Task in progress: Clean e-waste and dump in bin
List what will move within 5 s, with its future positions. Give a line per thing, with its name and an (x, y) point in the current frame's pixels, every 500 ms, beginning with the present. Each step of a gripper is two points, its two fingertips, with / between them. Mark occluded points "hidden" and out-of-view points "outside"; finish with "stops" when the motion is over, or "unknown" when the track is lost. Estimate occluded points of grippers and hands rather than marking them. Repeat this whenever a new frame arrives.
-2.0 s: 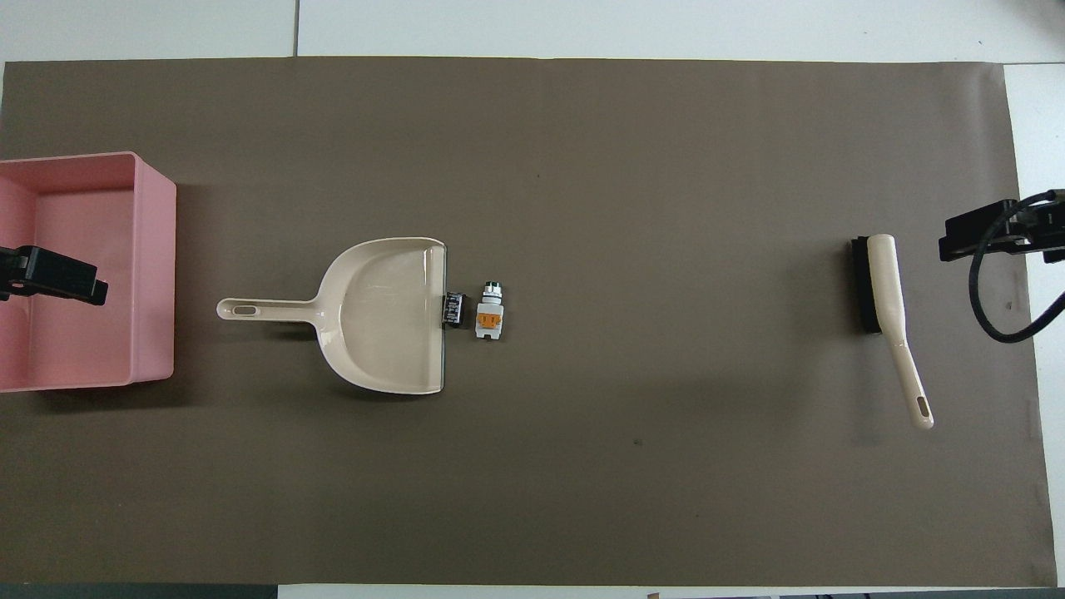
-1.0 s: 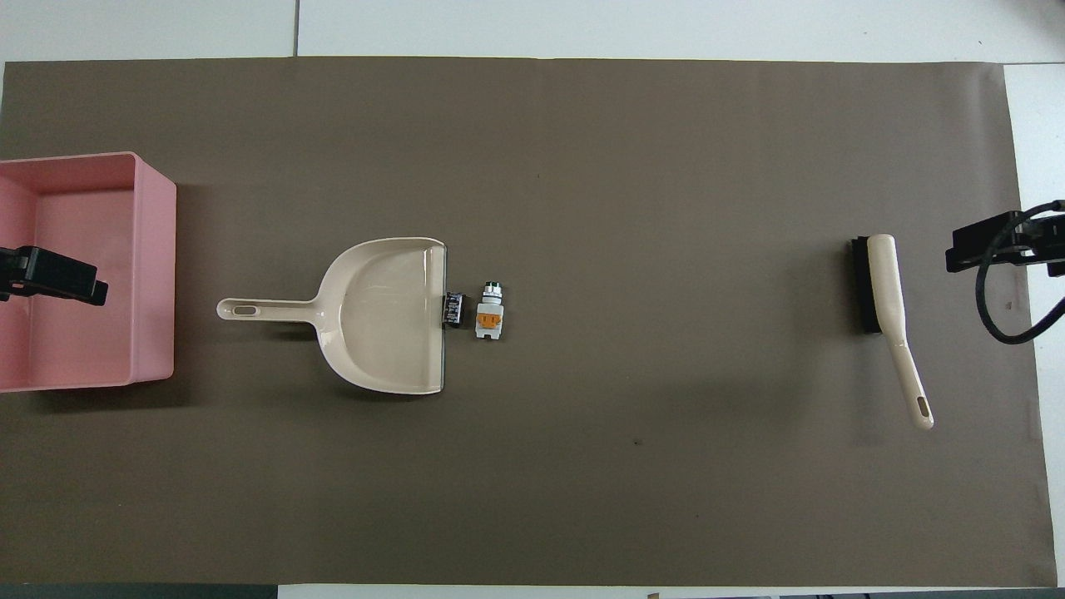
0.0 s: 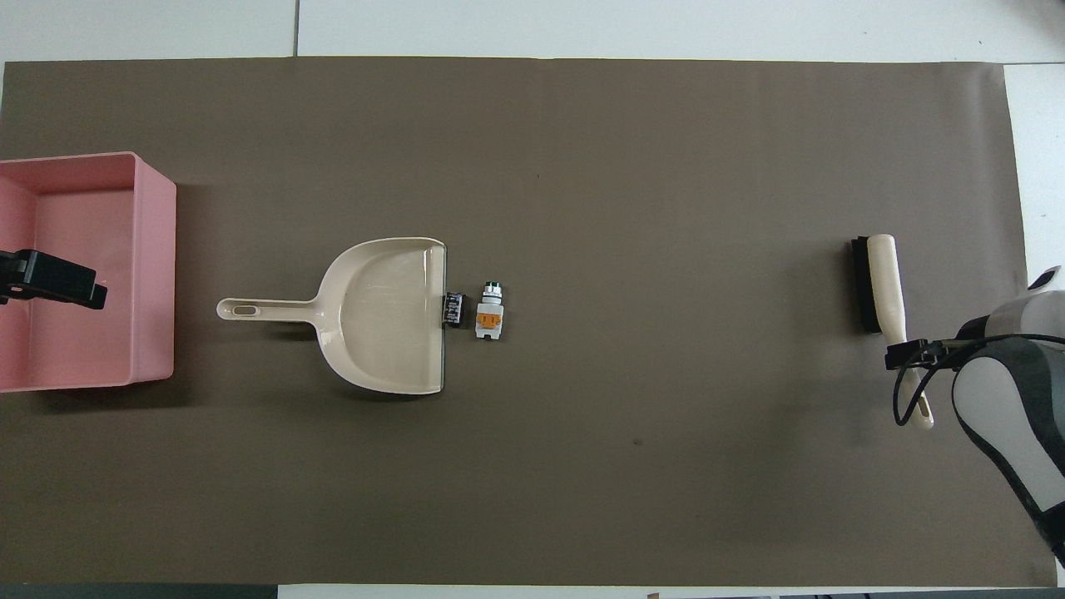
beige brush with black bristles: (890, 316) (890, 316) (890, 316) (897, 316) (877, 286) (782, 277) (690, 289) (665, 287) (646, 290) (592, 312) (526, 338)
robot's left gripper: (92, 297)/(2, 293) (155, 301)/(73, 276) (210, 305)/(160, 253) (267, 318)/(243, 257) (285, 323)/(275, 261) (296, 330)/(289, 273) (297, 330)/(290, 273) (294, 328)/(288, 277) (287, 328)/(285, 307) (291, 321)/(293, 299) (291, 321)/(293, 299)
robot's right gripper: (953, 362)/(891, 361) (944, 373)/(890, 371) (930, 375)/(894, 374) (915, 376)/(898, 375) (899, 347)/(880, 348) (808, 342)/(787, 345) (705, 350)/(685, 352) (681, 347)/(662, 348) (669, 345)/(649, 346) (603, 373)/(586, 374) (556, 401)/(539, 405)

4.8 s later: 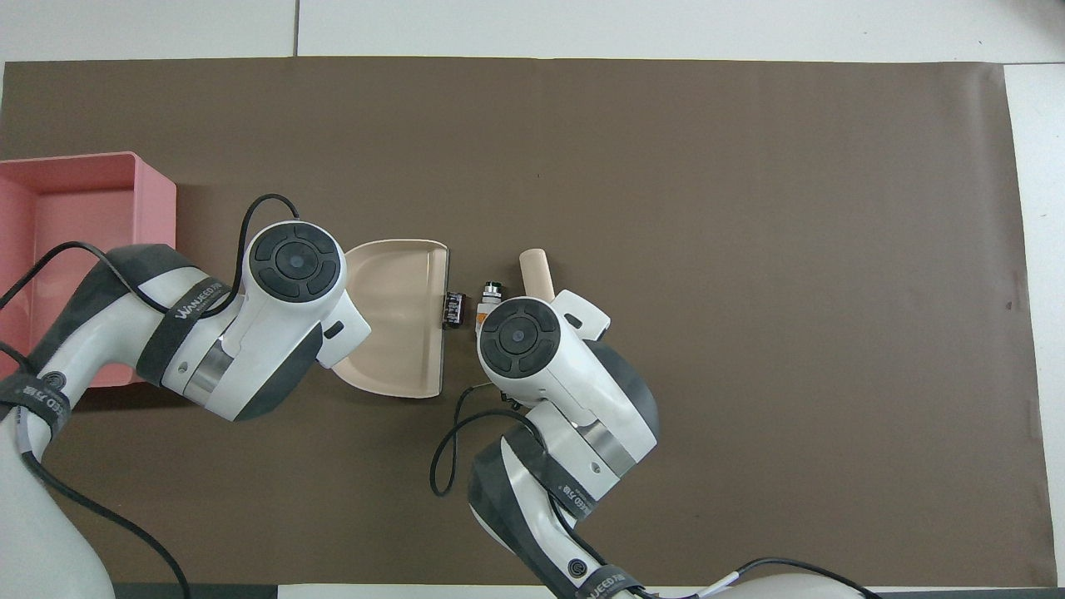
beige dustpan: (374, 316) (382, 320) (384, 321) (388, 320) (394, 316) (395, 315) (390, 313) (390, 315) (375, 310) (304, 282) (180, 258)
beige brush with black bristles: (544, 331) (490, 350) (442, 356) (444, 357) (536, 326) (695, 273) (789, 252) (816, 250) (833, 256) (872, 269) (895, 286)
small black capacitor: (454, 310) (431, 308) (376, 305) (384, 312) (403, 313) (403, 311) (398, 308) (398, 311) (364, 308) (287, 283) (170, 265)
white push-button switch: (489, 313) (461, 316) (419, 312) (416, 312) (425, 309) (427, 307) (423, 305) (424, 306) (406, 301) (330, 273) (195, 254)
robot's left gripper: (290, 320)/(292, 298) (299, 323)/(302, 301) (301, 325)/(303, 303) (304, 327)/(306, 305) (316, 326)/(317, 304) (322, 320)/(324, 299) (315, 312)/(317, 290) (316, 317)/(319, 295) (300, 318)/(303, 295) (240, 297)/(244, 272) (99, 273)/(103, 247)
robot's right gripper: (567, 388)/(550, 391) (523, 411)/(505, 414) (441, 410)/(423, 410) (447, 418)/(429, 418) (527, 409)/(507, 410) (717, 334)/(697, 333) (824, 307)/(803, 308) (841, 310)/(821, 312) (852, 312)/(832, 313) (907, 328)/(888, 330) (915, 350)/(898, 351)

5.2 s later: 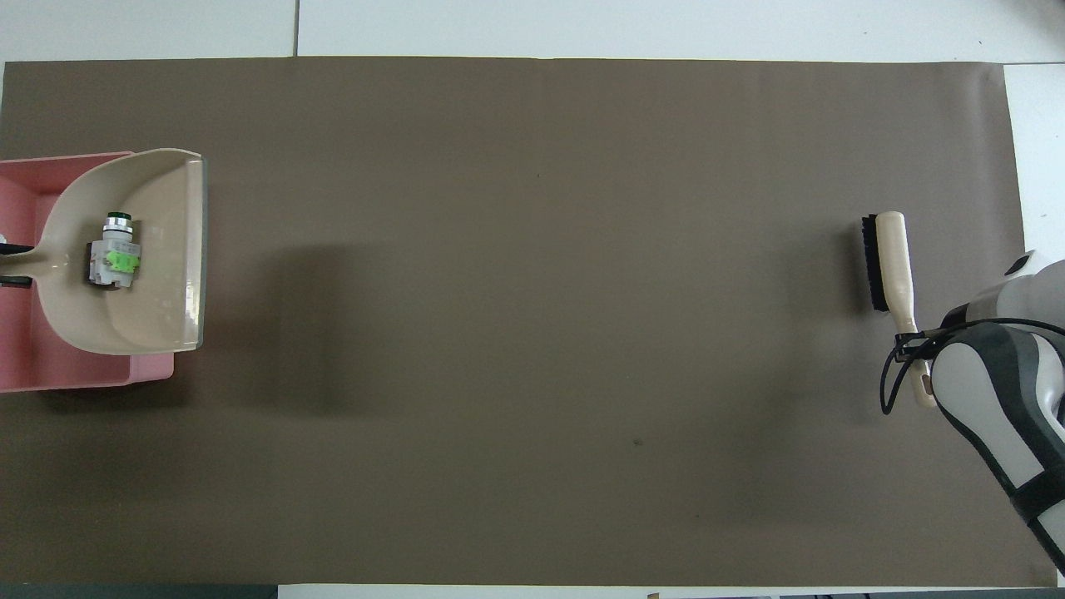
beige dustpan: (106, 253) (6, 263) (11, 277) (7, 292) (7, 253) hidden hidden hidden (21, 262) (49, 258) (87, 262)
small black capacitor: (100, 265) hidden hidden hidden (42, 263) (125, 255) (131, 255) (131, 255) (131, 255) (131, 255) hidden
white push-button switch: (115, 253) (5, 268) hidden hidden (82, 263) hidden hidden hidden hidden hidden hidden
robot's left gripper: (23, 280)/(26, 253) outside outside outside outside outside outside outside outside outside outside
robot's right gripper: (918, 353)/(900, 354) (932, 354)/(894, 356) (947, 350)/(887, 353) (982, 273)/(905, 277) (1043, 251)/(948, 246) (1052, 259)/(955, 249) (1045, 275)/(948, 265) (1060, 279)/(964, 266) (1046, 278)/(950, 267) (1047, 277)/(950, 267) (1047, 263)/(950, 259)

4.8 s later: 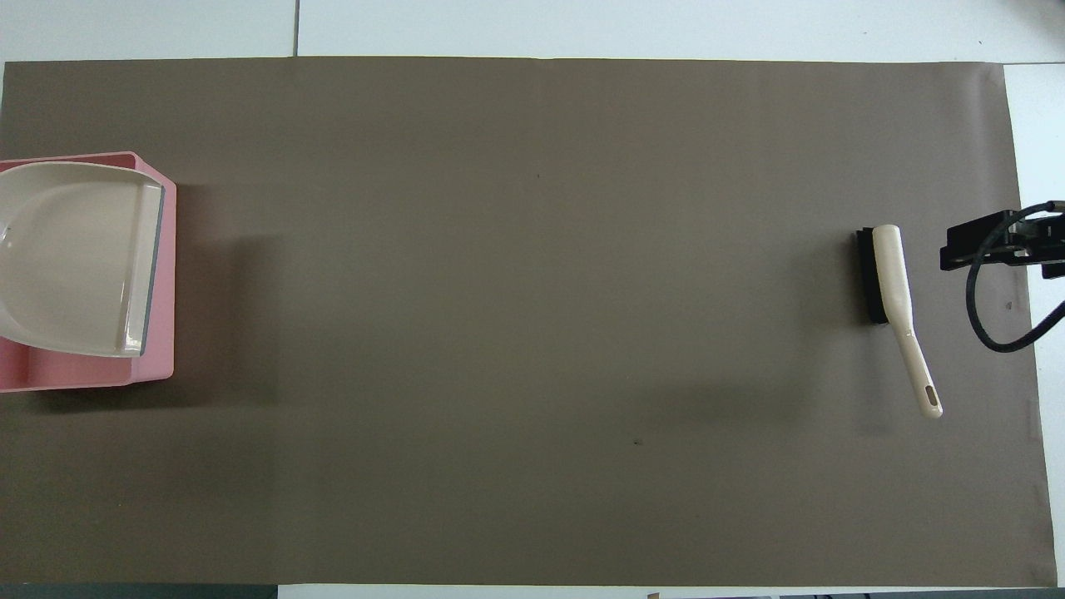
beige dustpan: (60, 256) (121, 267) (289, 252) (351, 264) (375, 278) (387, 290) (399, 300) stops
robot's left gripper: outside (6, 265)/(12, 238) (201, 249)/(203, 224) (278, 263)/(279, 240) (303, 281)/(304, 258) (312, 296)/(313, 274) (321, 305)/(323, 283) (323, 312)/(325, 277) (311, 321)/(317, 258) (246, 290)/(247, 220) (179, 291)/(153, 227)

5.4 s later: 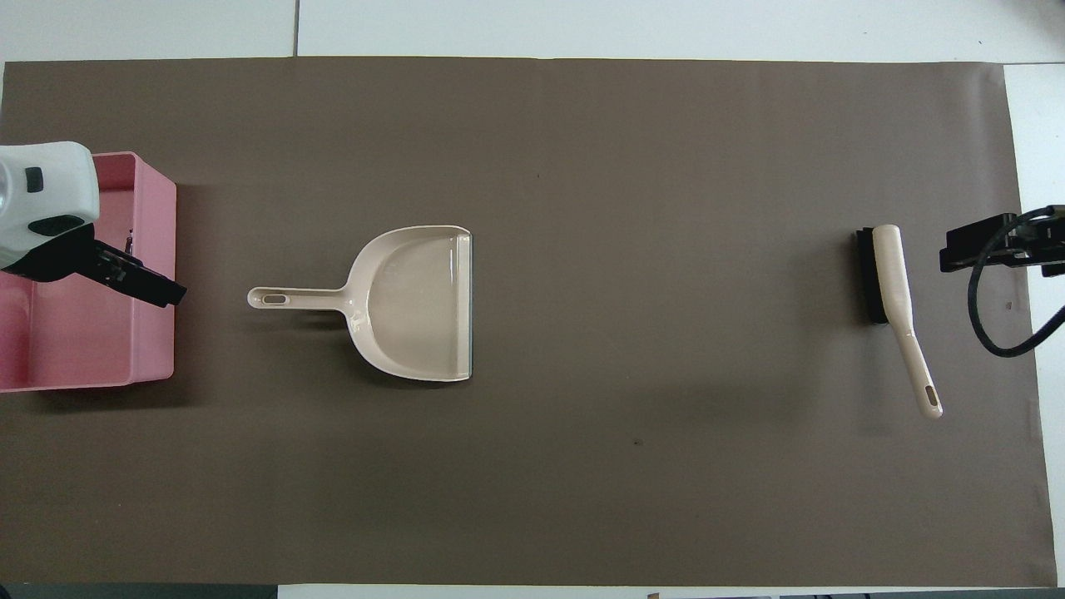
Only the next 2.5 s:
robot's left gripper: (173, 292)/(111, 259) (108, 275)/(24, 274) (69, 285)/outside (68, 284)/outside (89, 284)/outside (87, 281)/outside

